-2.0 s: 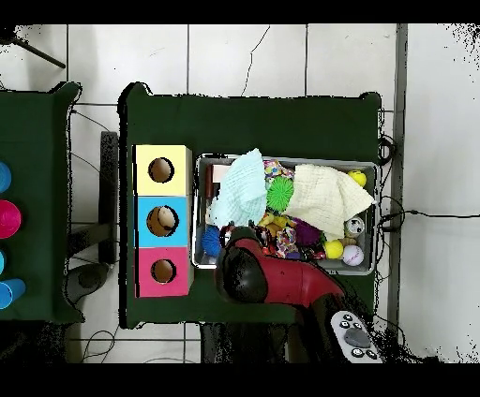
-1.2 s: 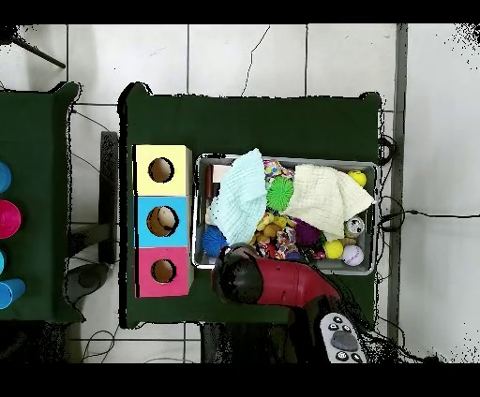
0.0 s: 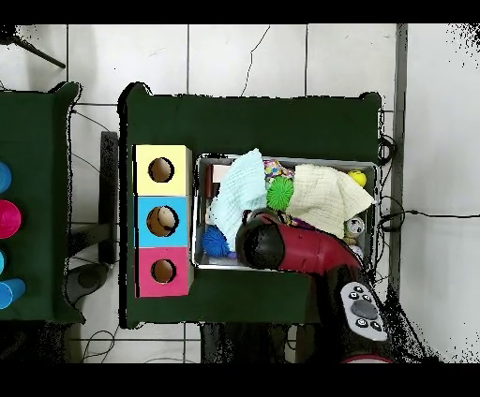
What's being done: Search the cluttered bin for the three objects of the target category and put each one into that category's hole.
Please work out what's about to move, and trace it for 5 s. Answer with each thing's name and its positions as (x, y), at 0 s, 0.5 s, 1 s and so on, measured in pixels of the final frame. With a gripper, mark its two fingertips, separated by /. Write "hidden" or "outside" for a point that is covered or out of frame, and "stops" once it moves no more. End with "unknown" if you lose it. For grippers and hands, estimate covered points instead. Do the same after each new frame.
green spiky ball: (280, 193) (281, 193) (282, 194) (280, 194) (278, 192) (274, 192) (277, 196) (283, 209) (296, 227) (303, 245) (308, 258)
gripper: (260, 210)/(275, 210) (272, 195)/(287, 195) (272, 196)/(286, 197) (271, 196)/(285, 197) (271, 197)/(278, 197) (270, 197)/(270, 197) (276, 199)/(276, 199) (287, 215)/(287, 215) (299, 234)/(299, 234) (305, 256)/(305, 256) (308, 268)/(308, 268)

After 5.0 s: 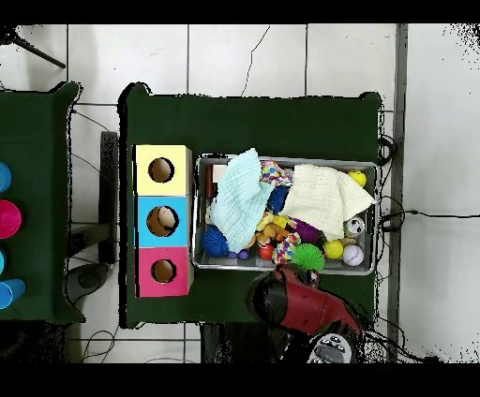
green spiky ball: (308, 258) (312, 258) (316, 258) (315, 257) (317, 259) (320, 259) stops
light blue towel: (240, 200) (240, 200) (240, 200) (240, 200) (240, 200) (240, 200) (240, 200) (239, 198) (230, 200) stops
gripper: (308, 268)/(308, 268) (313, 266)/(324, 269) (317, 265)/(331, 268) (305, 260)/(320, 264) (284, 248)/(299, 251) (269, 225)/(284, 227) (260, 205)/(274, 207) (239, 202)/(253, 204) (224, 213)/(238, 215) (231, 214)/(241, 216) (243, 215)/(243, 215)

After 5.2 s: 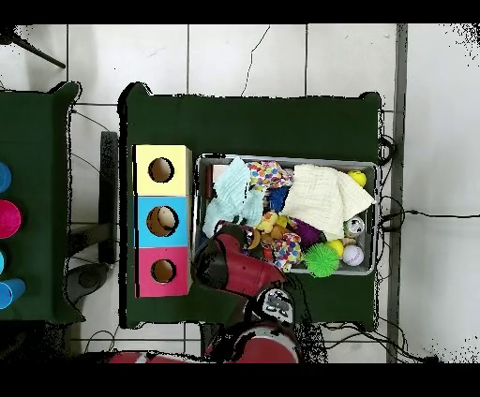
light blue towel: (233, 204) (243, 216) (256, 224) (269, 230) (278, 234) stops
gripper: (244, 219)/(244, 219) (251, 242)/(251, 242) (278, 243)/(278, 243) (304, 244)/(304, 244) (313, 247)/(313, 247) (306, 243)/(321, 248) (300, 235)/(314, 240) (288, 226)/(303, 231) (270, 213)/(285, 217) (244, 207)/(259, 210) (225, 212)/(239, 217)

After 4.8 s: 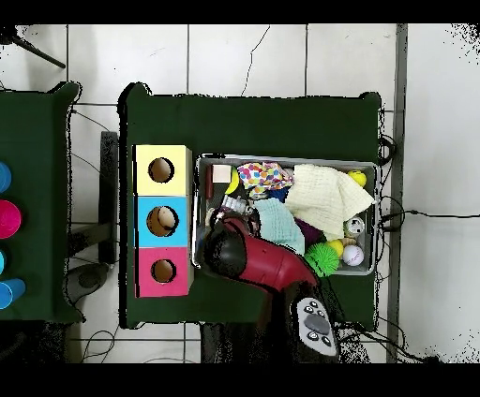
crushed silver and blue can: (220, 218) (220, 218) (220, 218) (220, 218) (219, 218) (218, 219) (218, 221) hidden (221, 236) (222, 228) (210, 218)
gripper: (232, 209)/(247, 213) (222, 215)/(236, 220) (219, 210)/(233, 216) (211, 210)/(223, 216) (212, 210)/(225, 216) (219, 212)/(225, 214) (229, 212)/(234, 215) (224, 236)/(224, 236) (219, 232)/(219, 232) (220, 225)/(220, 225) (208, 210)/(208, 210)

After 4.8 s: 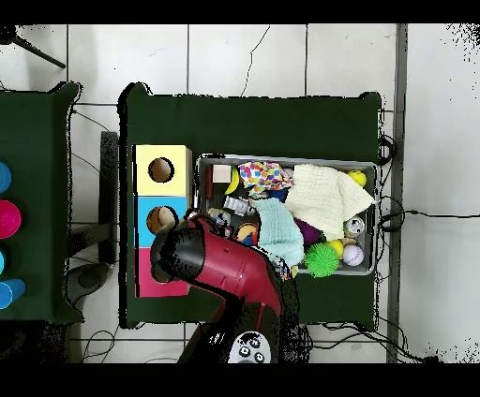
crushed silver and blue can: (220, 222) (197, 212) (171, 216) (159, 221) (153, 223) (158, 219) (161, 217) (162, 219) (163, 221) (163, 221) hidden
gripper: (216, 217)/(216, 217) (193, 208)/(193, 208) (164, 214)/(164, 214) (146, 220)/(146, 220) (150, 217)/(150, 217) (156, 211)/(156, 211) (155, 212)/(155, 212) (151, 207)/(163, 217) (158, 216)/(170, 227) (172, 207)/(184, 219) (216, 194)/(228, 206)

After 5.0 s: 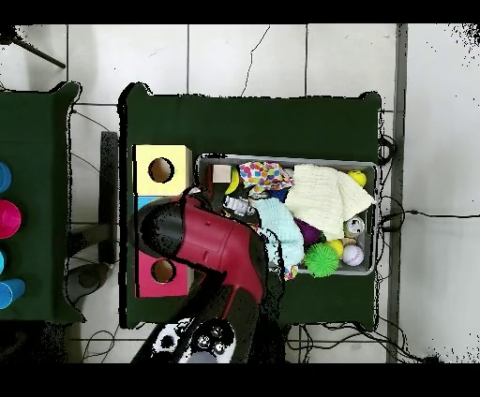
blue spiky ball: hidden hidden hidden hidden hidden hidden (219, 242) (221, 242) (223, 240) (225, 234) (228, 220)
tan wooden block: hidden hidden hidden hidden (217, 218) (217, 218) (217, 218) (217, 218) (217, 218) (217, 217) (216, 206)
gripper: (216, 194)/(228, 206) (241, 191)/(252, 203) (234, 205)/(245, 216) (229, 212)/(240, 223) (231, 218)/(242, 228) (228, 225)/(238, 235) (216, 235)/(227, 244) (217, 243)/(227, 252) (222, 240)/(228, 245) (226, 235)/(226, 235) (227, 221)/(227, 221)

